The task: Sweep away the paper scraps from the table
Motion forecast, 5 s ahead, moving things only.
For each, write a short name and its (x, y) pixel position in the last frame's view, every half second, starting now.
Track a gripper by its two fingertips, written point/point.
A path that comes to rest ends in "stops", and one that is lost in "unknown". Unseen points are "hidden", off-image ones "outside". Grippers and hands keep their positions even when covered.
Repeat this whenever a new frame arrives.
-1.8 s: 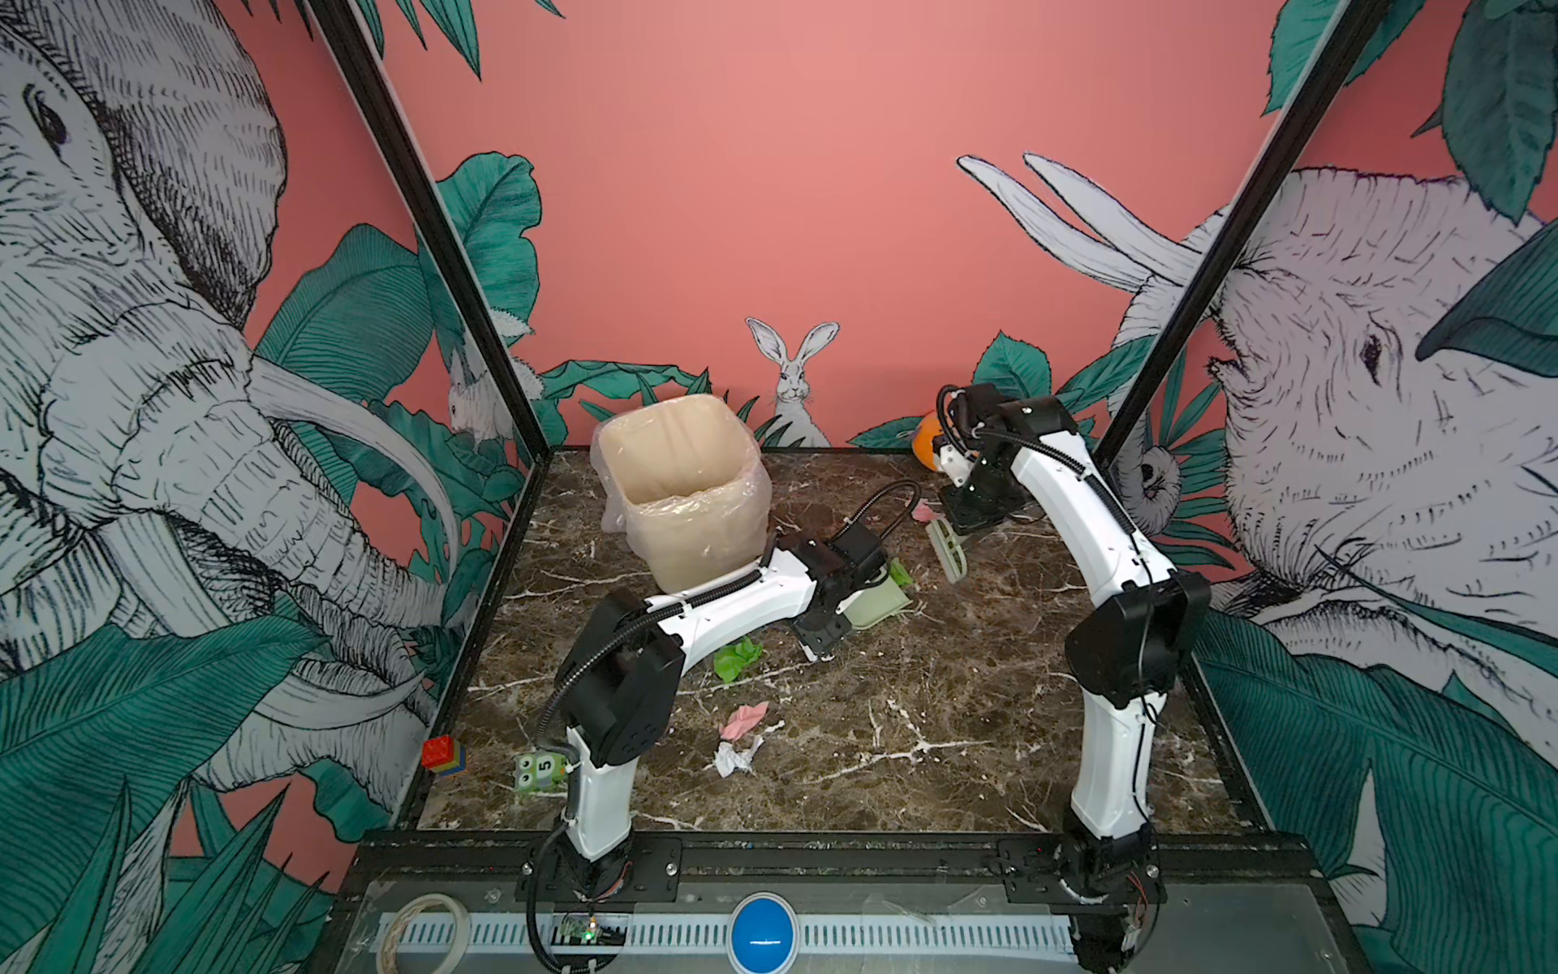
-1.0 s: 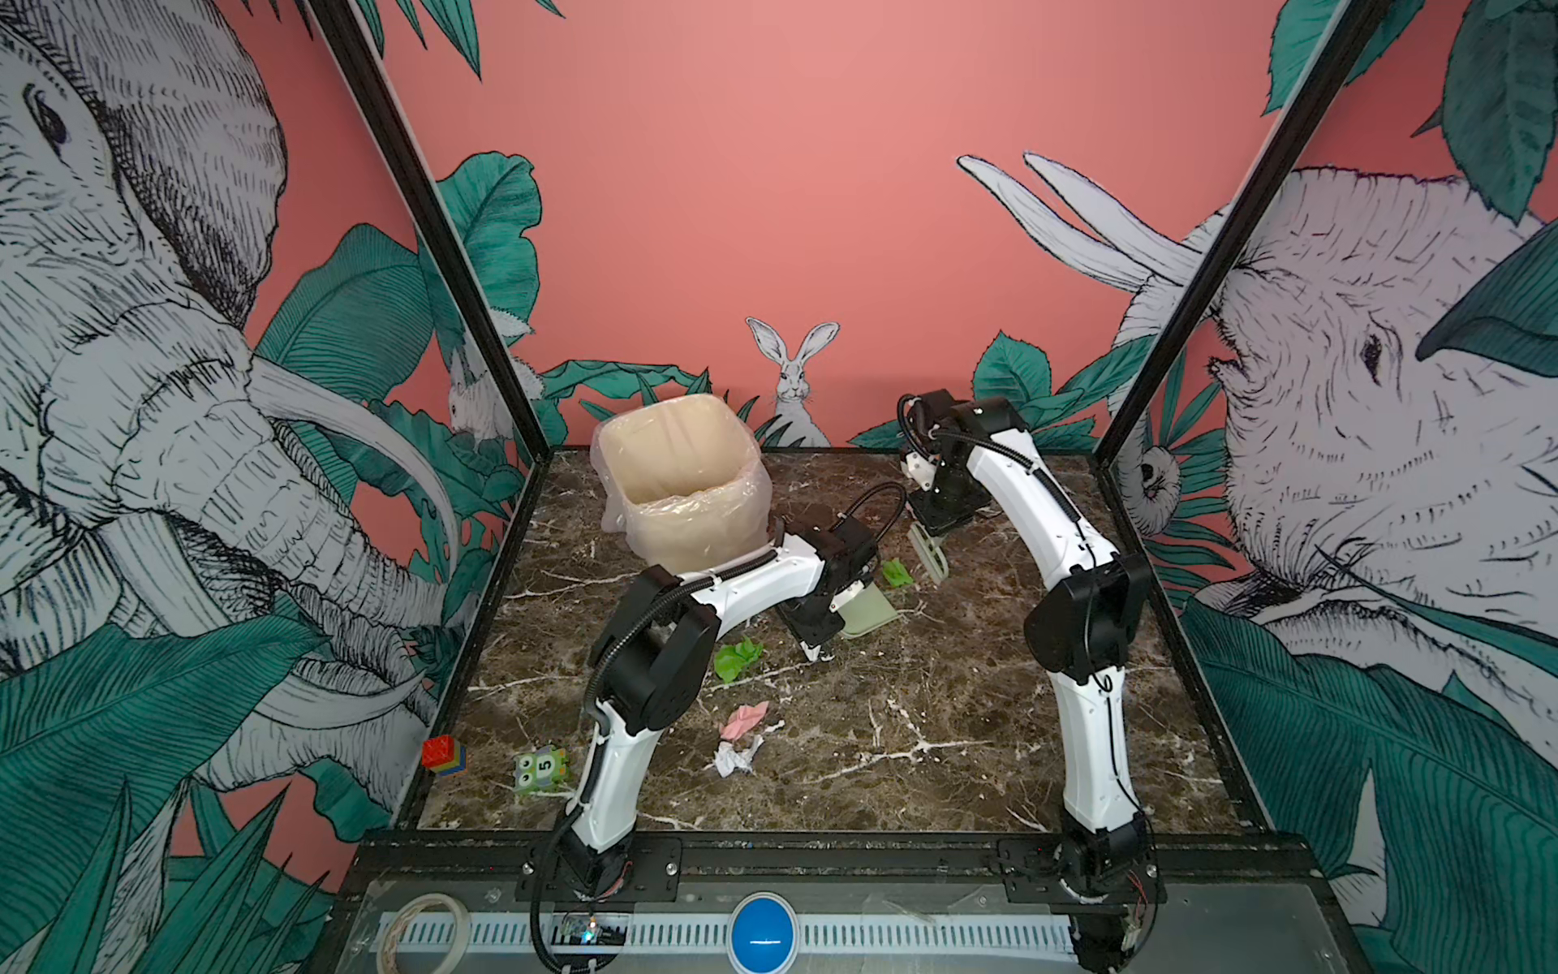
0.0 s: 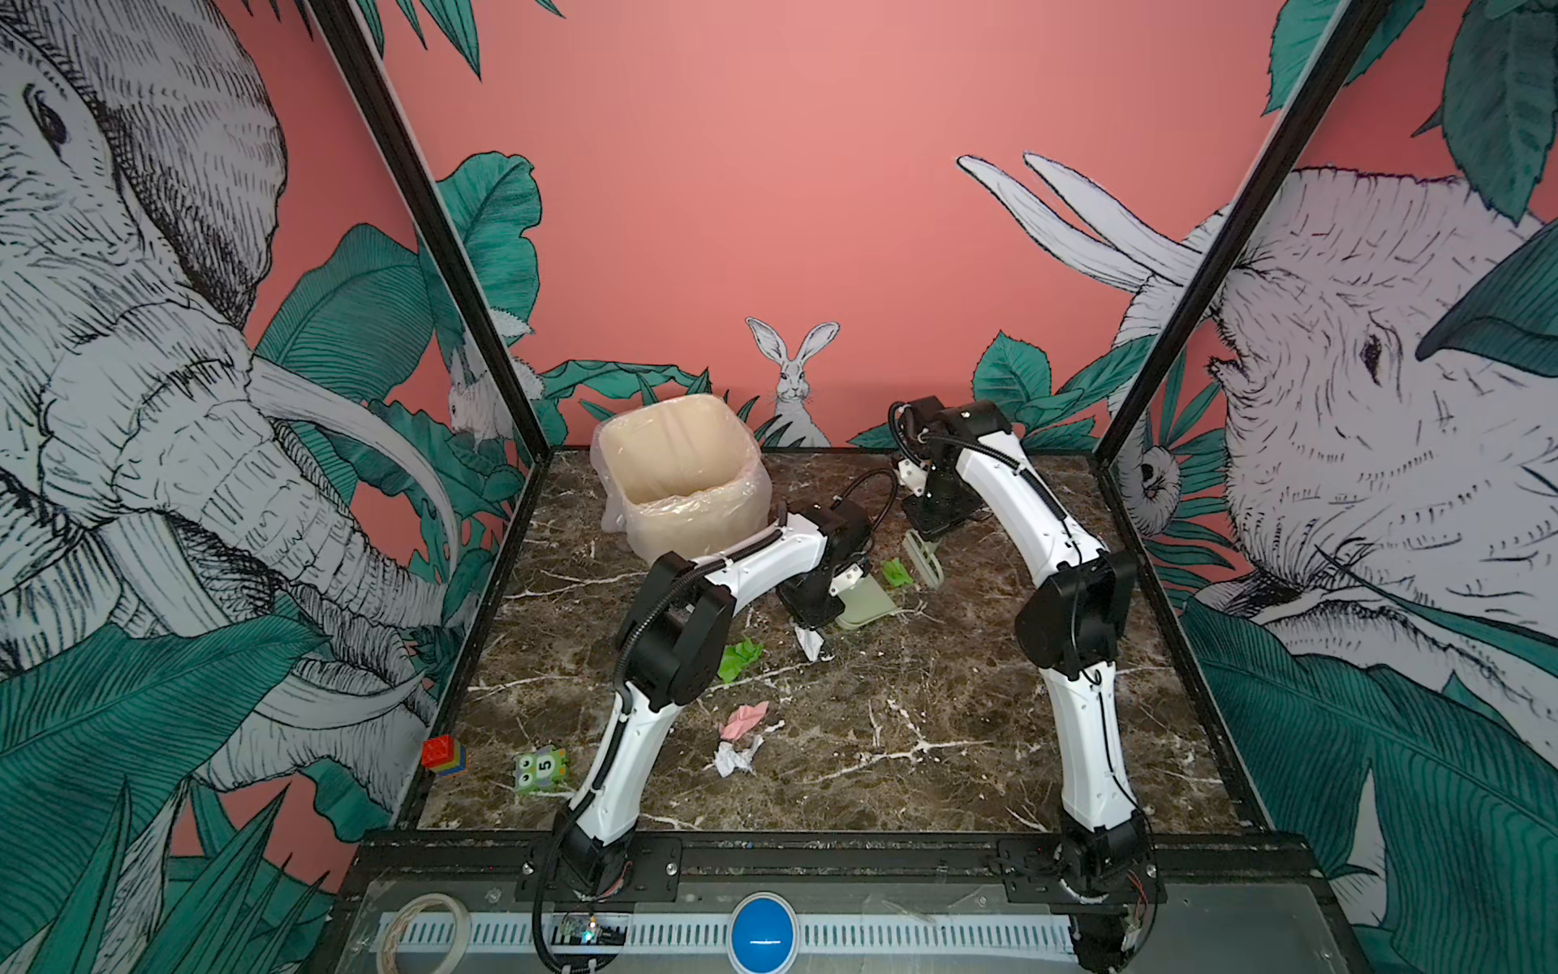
light green dustpan: (857, 604) (857, 601) (857, 601) (857, 601) (857, 593) (859, 547) (834, 520) (788, 492) (723, 462) (659, 448) (638, 449)
light green hand brush: (925, 553) (923, 553) (898, 567) (881, 580) (920, 556) (950, 568) (956, 580) (955, 587) stops
green paper scrap: (893, 572) (893, 572) (879, 584) (850, 601) (847, 593) (851, 552) (827, 529) (783, 506) (718, 478) (653, 461) (631, 463)
robot's left gripper: (800, 619)/(805, 626) (800, 619)/(805, 626) (798, 618)/(803, 625) (797, 619)/(802, 625) (798, 613)/(803, 619) (801, 577)/(807, 583) (781, 567)/(788, 574) (751, 558)/(758, 565) (669, 521)/(678, 526) (594, 507)/(604, 511) (572, 496)/(582, 501)
robot's right gripper: (932, 538)/(933, 537) (927, 539)/(929, 539) (903, 553)/(904, 553) (890, 562)/(891, 562) (934, 542)/(935, 541) (970, 552)/(971, 552) (971, 567)/(972, 567) (971, 576)/(972, 576) (976, 583)/(977, 583) stops

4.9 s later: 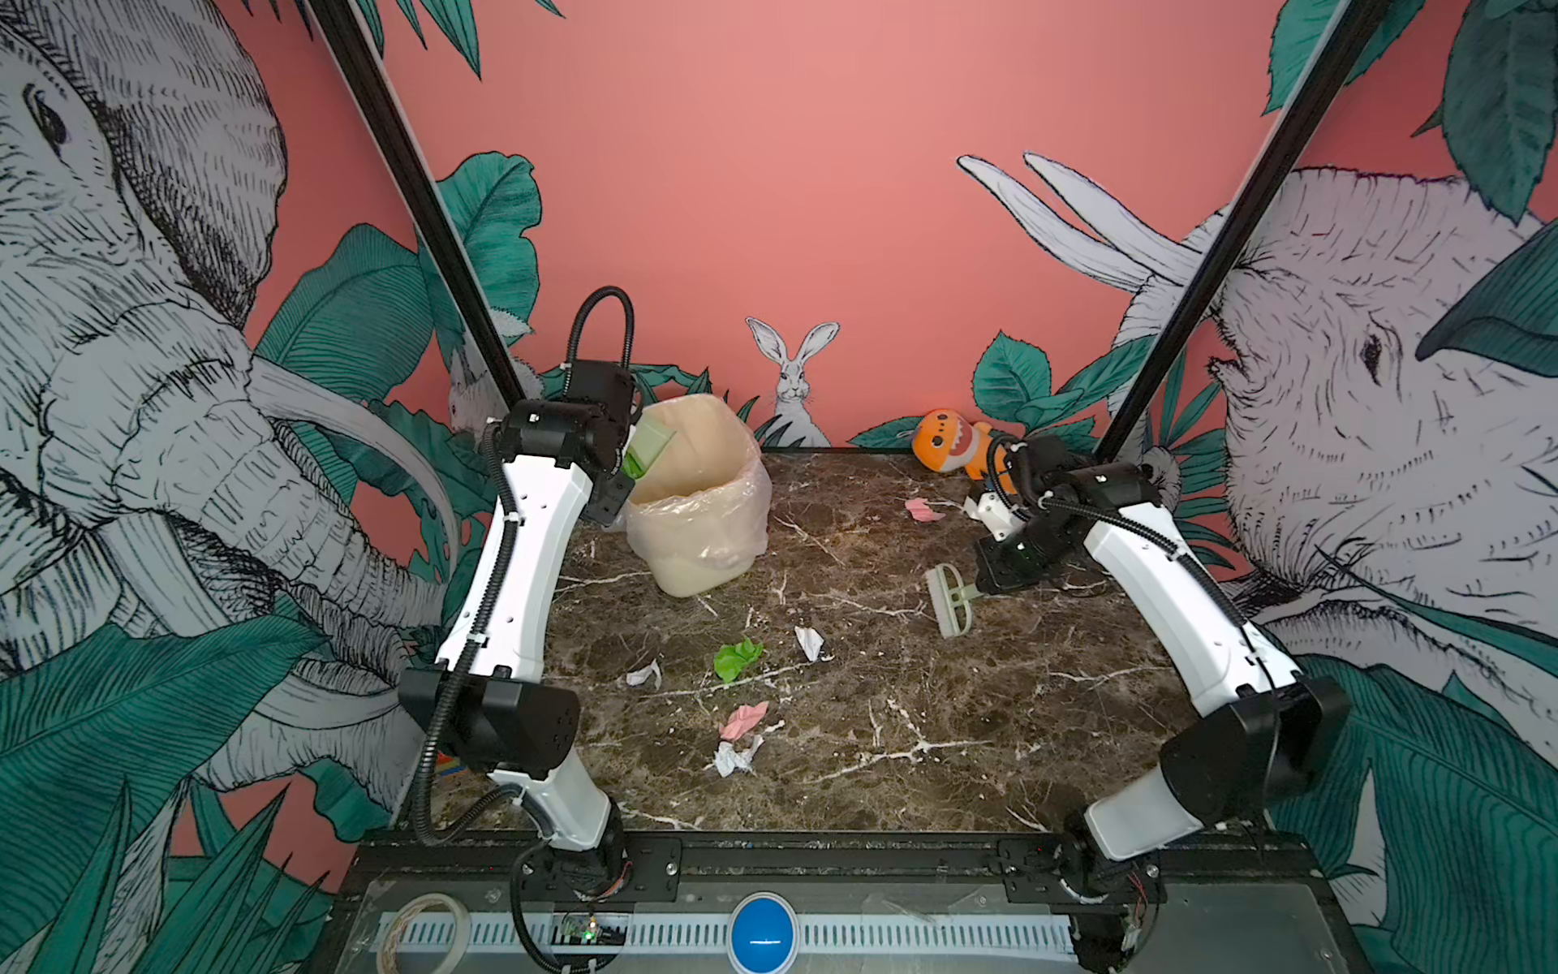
light green dustpan: (638, 450) (638, 441) (657, 435) (661, 424) (705, 405) (778, 434) (818, 506) (814, 533) (801, 548) (788, 564) (788, 578)
light green hand brush: (957, 597) (955, 597) (954, 598) (954, 599) (965, 562) (975, 515) (961, 491) (932, 490) (913, 511) (908, 549) (924, 564)
pink paper scrap: (920, 509) (920, 509) (920, 509) (920, 509) (920, 509) (920, 509) (920, 509) (921, 510) (921, 522) (916, 565) (913, 608)
robot's left gripper: (575, 498)/(584, 503) (568, 475)/(576, 482) (579, 472)/(584, 481) (583, 459)/(586, 468) (595, 422)/(602, 430) (714, 491)/(723, 498) (761, 561)/(768, 568) (752, 589)/(759, 595) (743, 600)/(751, 606) (723, 621)/(731, 627) (723, 631)/(730, 637)
robot's right gripper: (979, 585)/(980, 585) (978, 586)/(979, 586) (977, 586)/(978, 586) (976, 586)/(977, 586) (983, 560)/(984, 560) (984, 499)/(985, 498) (962, 482)/(963, 482) (941, 479)/(942, 478) (915, 497)/(916, 496) (900, 538)/(900, 537) (918, 546)/(919, 545)

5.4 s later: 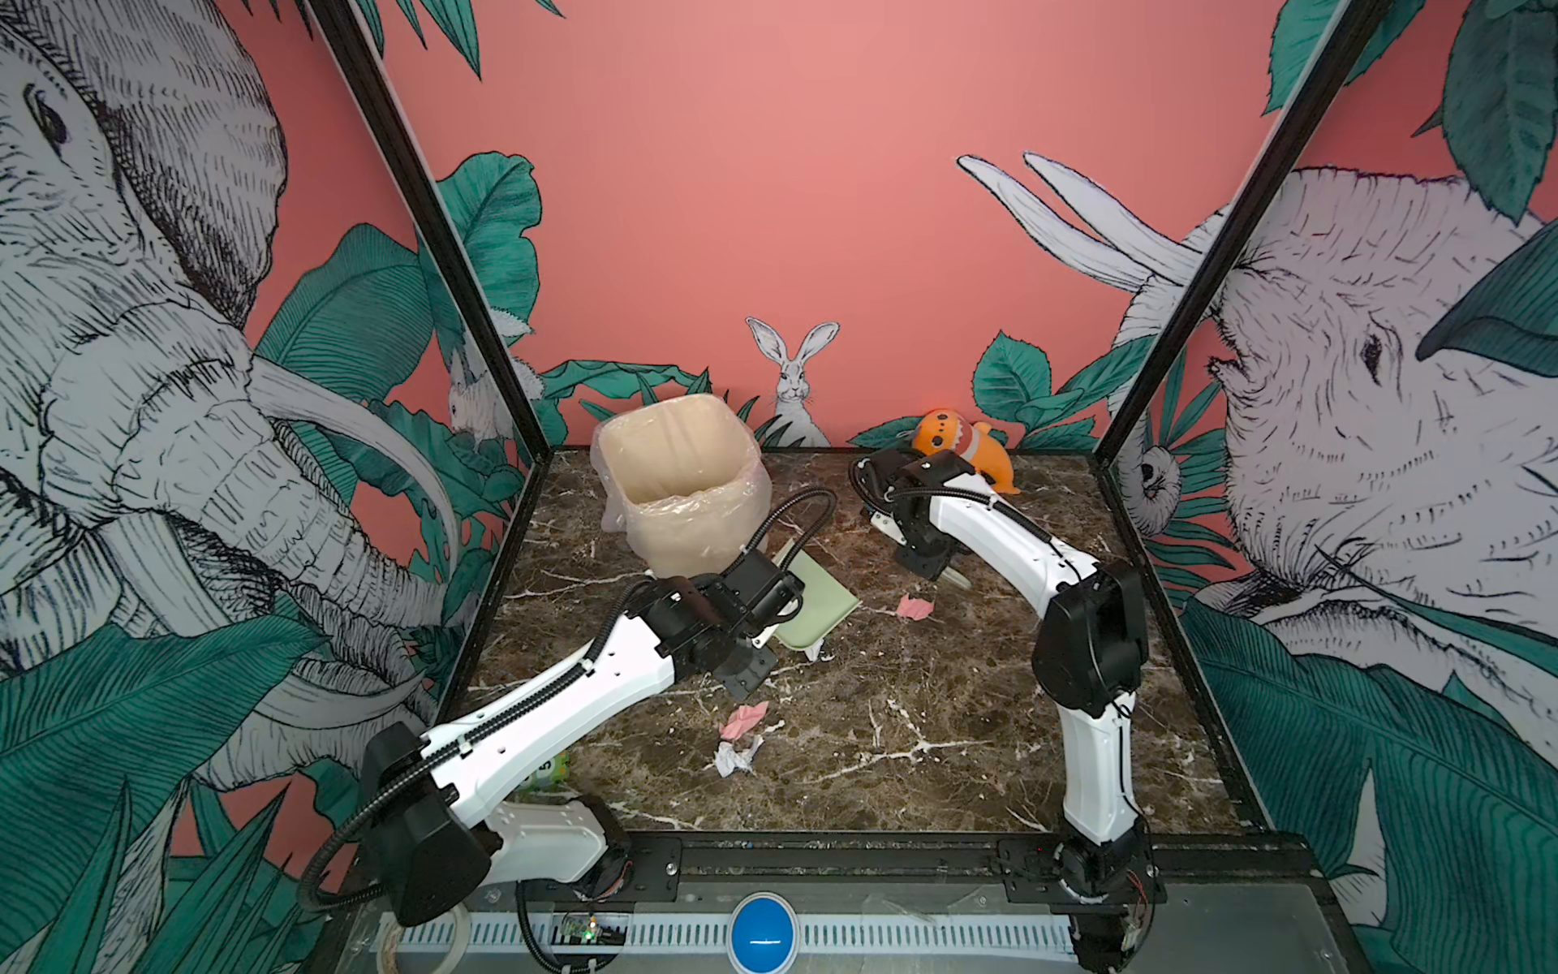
light green dustpan: (806, 604) (823, 633) (820, 648) (836, 658) (851, 668) (851, 668) (850, 667) (850, 666) (851, 661) (857, 637) (848, 578)
light green hand brush: (942, 570) (937, 599) (923, 621) (925, 607) (927, 592) (919, 593) (913, 594) (898, 608) (895, 612) (935, 587) (952, 592)
pink paper scrap: (913, 609) (908, 611) (886, 626) (886, 626) (886, 626) (886, 626) (886, 626) (870, 641) (859, 648) (869, 621) (857, 572)
robot's left gripper: (741, 655)/(748, 662) (757, 677)/(764, 684) (754, 688)/(761, 695) (769, 704)/(775, 711) (797, 686)/(802, 693) (787, 687)/(792, 694) (788, 685)/(793, 692) (781, 687)/(786, 694) (785, 685)/(790, 692) (795, 665)/(800, 672) (790, 624)/(797, 630)
robot's right gripper: (938, 559)/(939, 558) (928, 596)/(928, 595) (915, 618)/(916, 617) (942, 602)/(943, 602) (936, 577)/(937, 576) (923, 581)/(924, 580) (917, 583)/(918, 583) (900, 601)/(901, 600) (903, 597)/(904, 597) (956, 573)/(957, 573) (972, 585)/(973, 585)

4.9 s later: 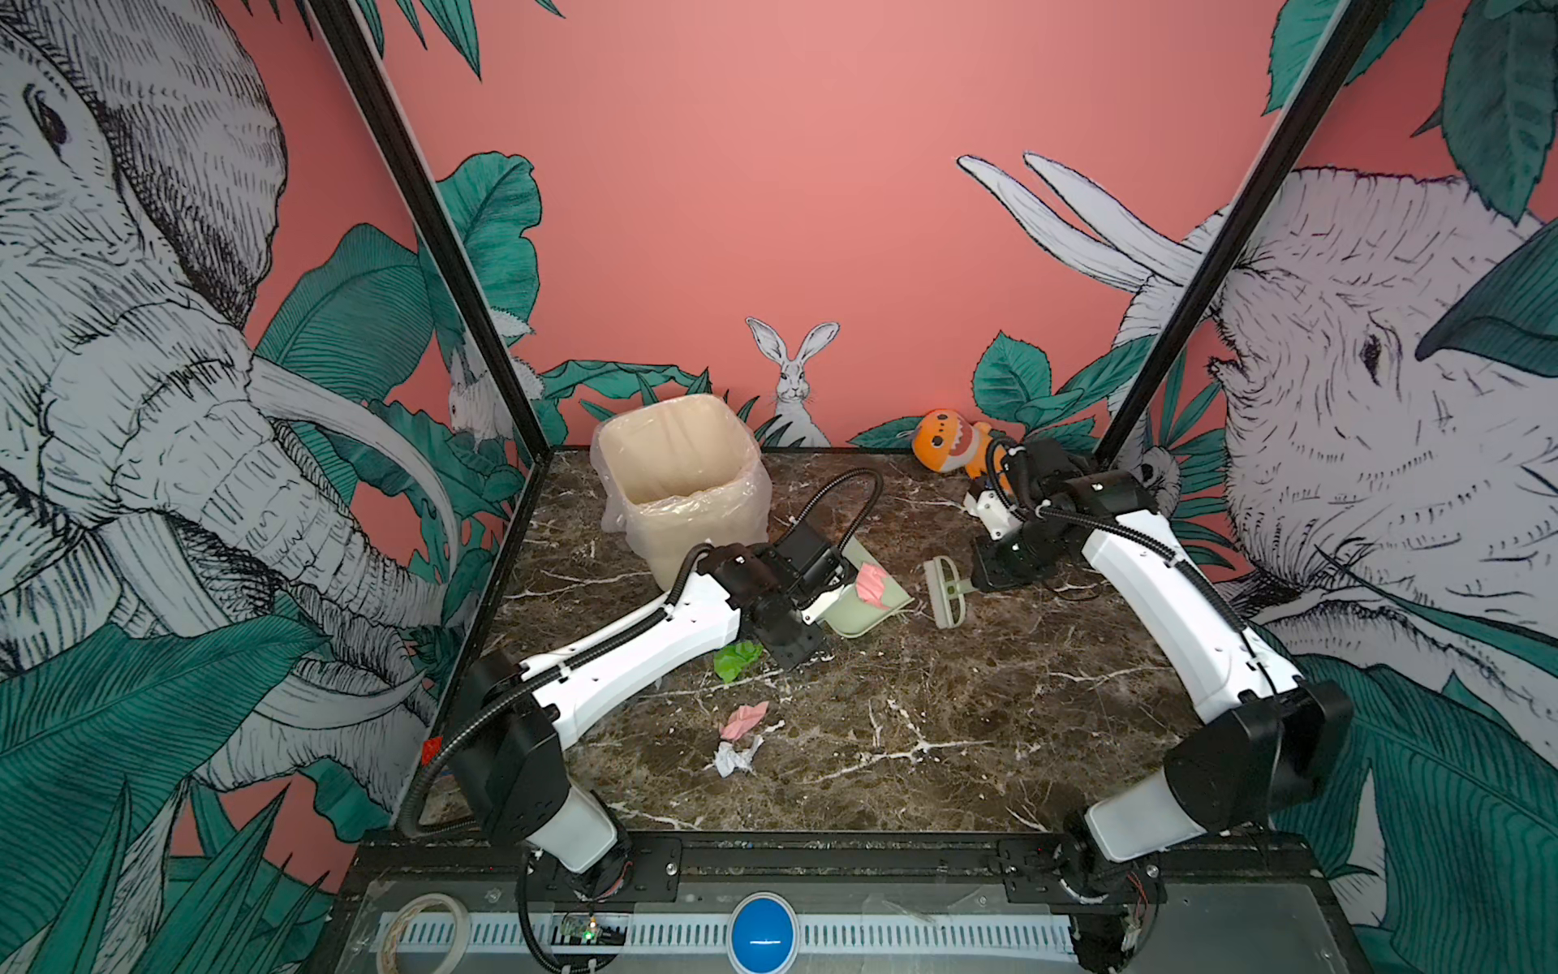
light green dustpan: (857, 594) (811, 514) (719, 483) (628, 453) (636, 447) (651, 438) (665, 438) (677, 438) (671, 413) (683, 405) (724, 458)
light green hand brush: (954, 589) (944, 601) (940, 600) (935, 599) (931, 600) (930, 601) (930, 601) (930, 601) (920, 608) (873, 620) (836, 627)
pink paper scrap: (869, 584) (811, 521) (719, 498) (628, 475) (626, 468) hidden hidden hidden hidden hidden hidden
robot's left gripper: (792, 636)/(798, 643) (746, 576)/(755, 582) (646, 543)/(656, 546) (584, 523)/(595, 525) (567, 498)/(576, 503) (587, 483)/(593, 491) (607, 467)/(609, 476) (611, 447)/(612, 456) (609, 447)/(610, 456) (598, 445)/(607, 452) (662, 536)/(671, 542)
robot's right gripper: (974, 580)/(974, 580) (968, 594)/(969, 594) (964, 591)/(965, 591) (962, 591)/(963, 591) (960, 592)/(961, 592) (960, 595)/(961, 595) (961, 595)/(962, 595) (959, 595)/(960, 595) (959, 595)/(960, 595) (905, 617)/(906, 617) (836, 607)/(837, 607)

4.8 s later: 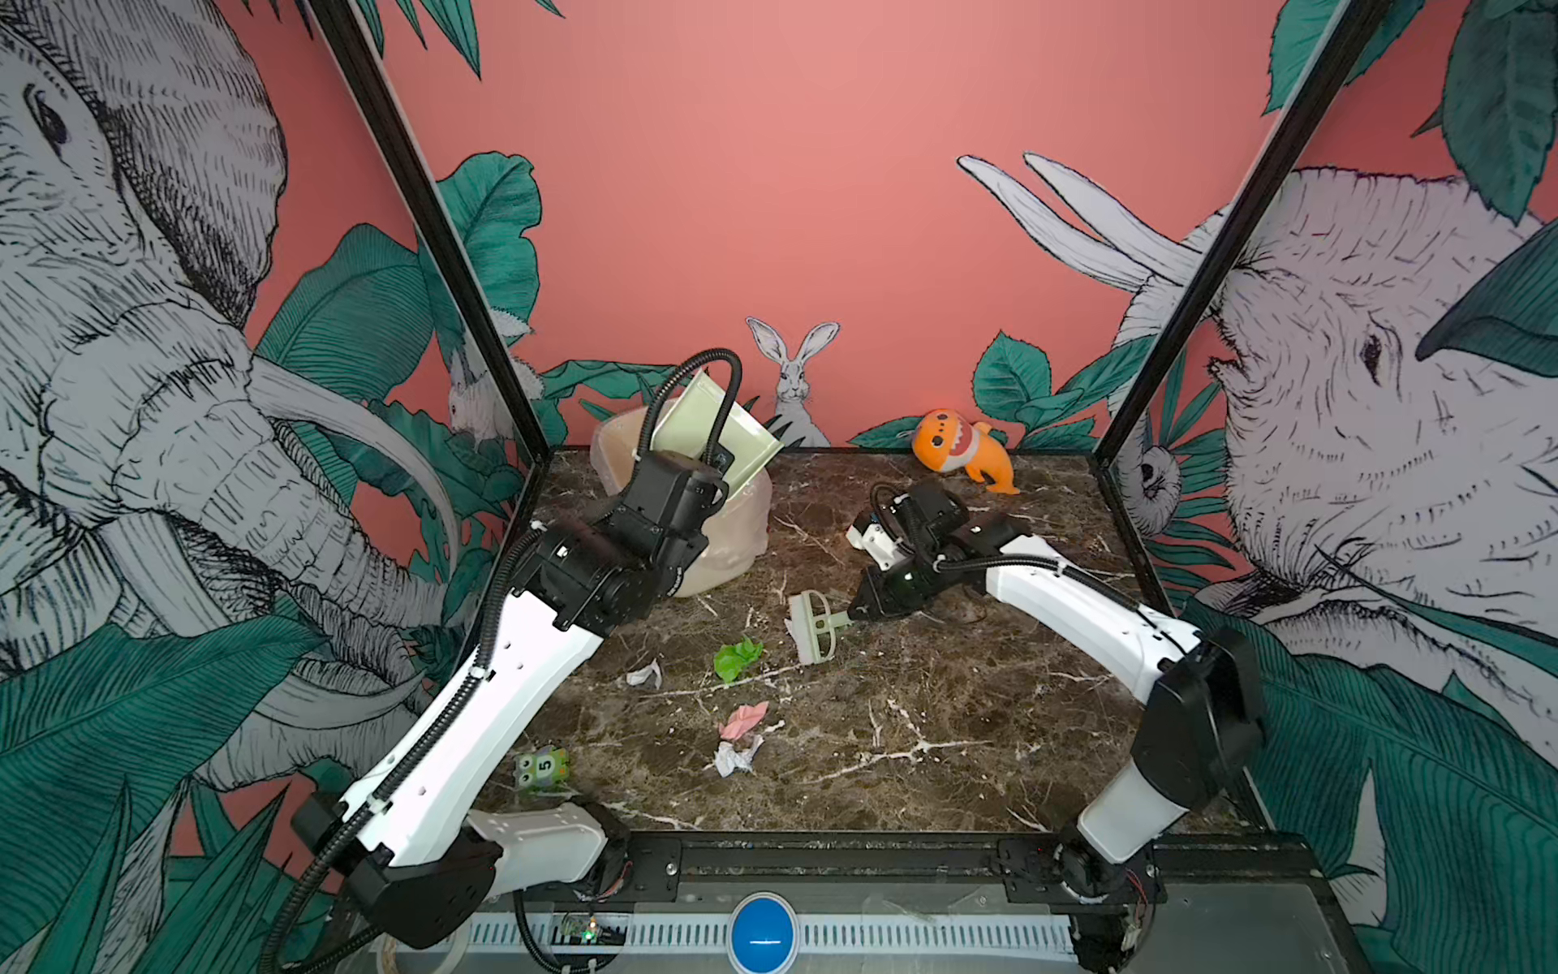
light green dustpan: (713, 443) (741, 480) (769, 516) (811, 582) (837, 665) (848, 690) (854, 700) stops
light green hand brush: (823, 623) (856, 633) (889, 643) (925, 628) (954, 623) (945, 633) (942, 638) (930, 645) (906, 655) (909, 650) (918, 654)
white paper scrap: (798, 633) hidden hidden (903, 670) (903, 670) (903, 670) (903, 670) (903, 670) hidden hidden hidden
robot's left gripper: (647, 505)/(656, 512) (676, 555)/(685, 561) (699, 575)/(707, 582) (743, 630)/(750, 637) (774, 700)/(779, 708) (780, 727)/(785, 735) (790, 724)/(794, 732) stops
robot's right gripper: (853, 614)/(854, 614) (837, 606)/(838, 606) (919, 632)/(920, 632) (957, 622)/(958, 622) (973, 614)/(974, 614) (957, 618)/(958, 618) (954, 622)/(955, 622) (945, 628)/(946, 628) (920, 637)/(921, 637) (914, 631)/(915, 631) (933, 634)/(934, 633)

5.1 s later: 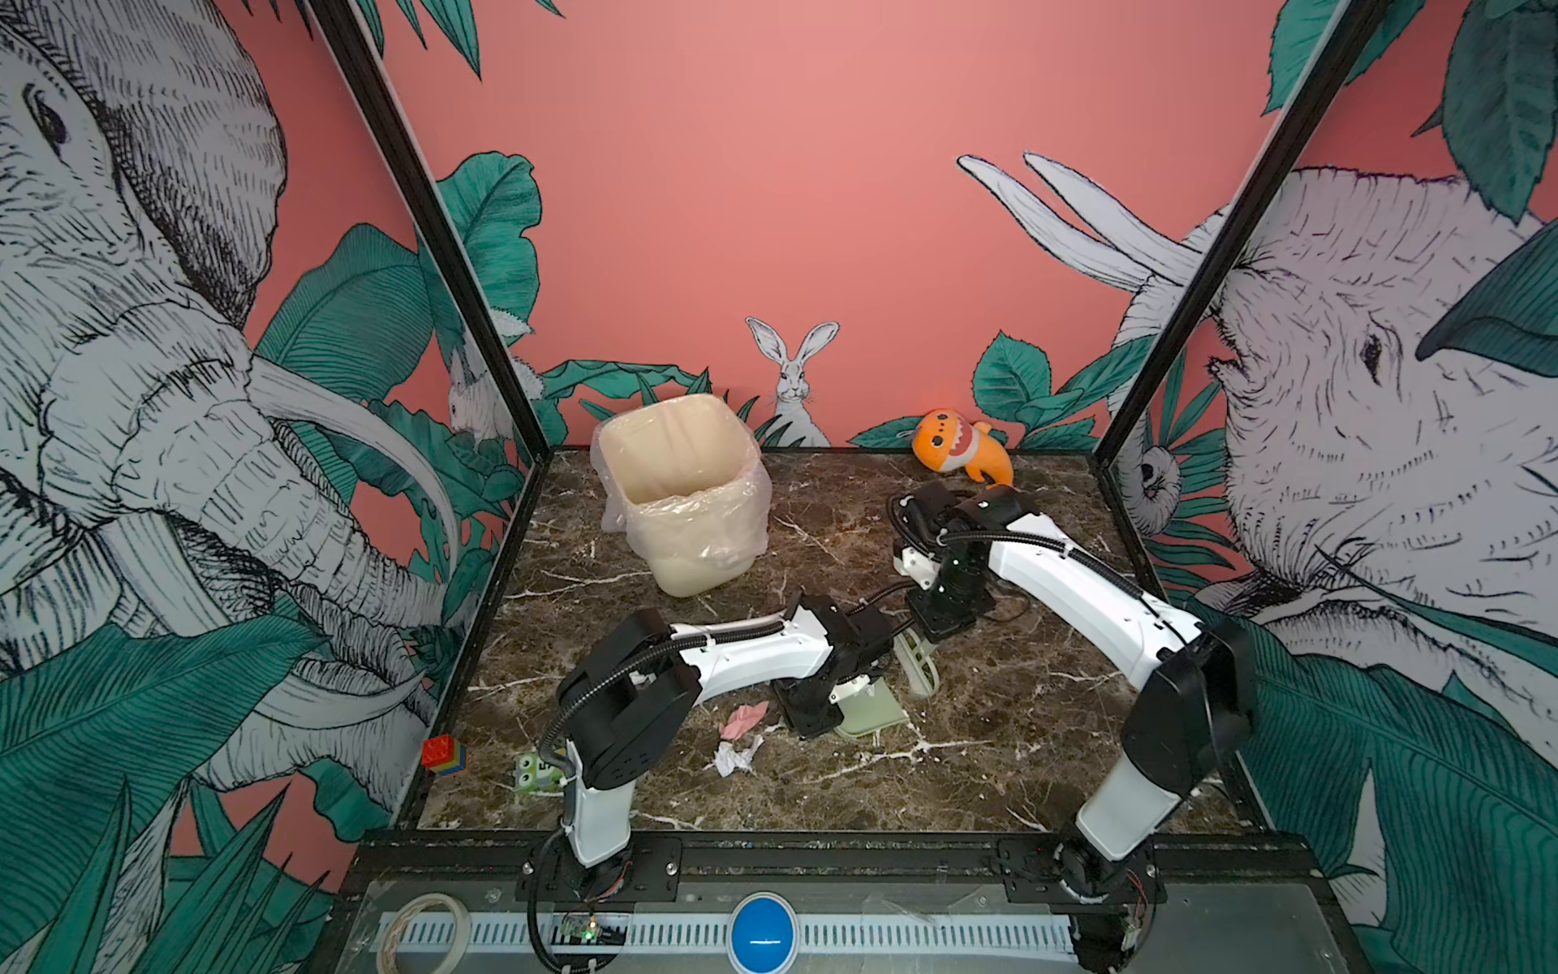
light green dustpan: (862, 704) (862, 704) (861, 697) (860, 666) (830, 580) (771, 521) (655, 468) (626, 438) (638, 443) (652, 431) (671, 429)
light green hand brush: (920, 655) (911, 660) (913, 661) (960, 642) (966, 648) (962, 646) stops
white paper scrap: hidden hidden hidden hidden (835, 565) (772, 526) (657, 494) (621, 458) hidden hidden hidden
robot's left gripper: (793, 719)/(798, 728) (790, 721)/(794, 730) (791, 716)/(796, 724) (792, 691)/(796, 700) (762, 627)/(769, 634) (717, 581)/(725, 588) (613, 544)/(624, 547) (567, 497)/(577, 501) (562, 485)/(570, 492) (576, 463)/(581, 472) (596, 447)/(597, 456)
robot's right gripper: (930, 639)/(931, 638) (905, 648)/(906, 647) (926, 638)/(927, 637) (982, 624)/(983, 623) (986, 632)/(987, 632) stops

